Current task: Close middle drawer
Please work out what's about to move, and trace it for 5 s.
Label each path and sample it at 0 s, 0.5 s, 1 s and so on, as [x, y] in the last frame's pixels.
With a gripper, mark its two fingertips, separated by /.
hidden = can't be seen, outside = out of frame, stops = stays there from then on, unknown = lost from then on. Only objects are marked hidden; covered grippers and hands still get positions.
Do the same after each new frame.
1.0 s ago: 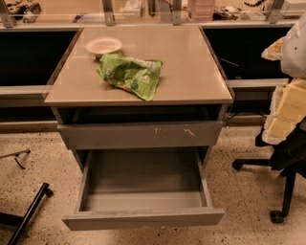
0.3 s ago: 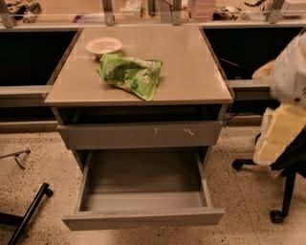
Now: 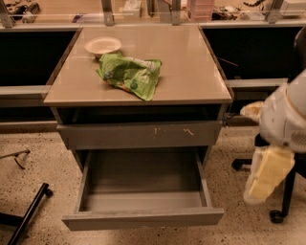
robot gripper: [241, 112]/[249, 201] [229, 151]/[242, 234] [218, 168]/[232, 243] [207, 176]/[221, 243] [197, 187]/[212, 243] [187, 197]/[204, 243] [179, 203]/[197, 243] [173, 209]/[191, 243] [172, 213]/[191, 243] [167, 216]/[188, 243] [165, 217]/[186, 243]

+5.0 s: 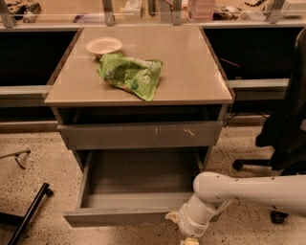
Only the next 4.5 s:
gray drawer: [144, 184] [144, 180] [144, 173] [144, 168] [143, 161] [143, 158] [143, 154] [143, 151] [143, 150] [143, 147]
robot gripper: [165, 217]/[186, 243] [160, 213]/[181, 243] [160, 206]/[179, 243] [155, 199]/[175, 240] [153, 190]/[173, 233] [153, 186]/[172, 230] [152, 181]/[169, 223] [151, 175]/[167, 217] [150, 174]/[166, 214] [149, 171]/[164, 210]

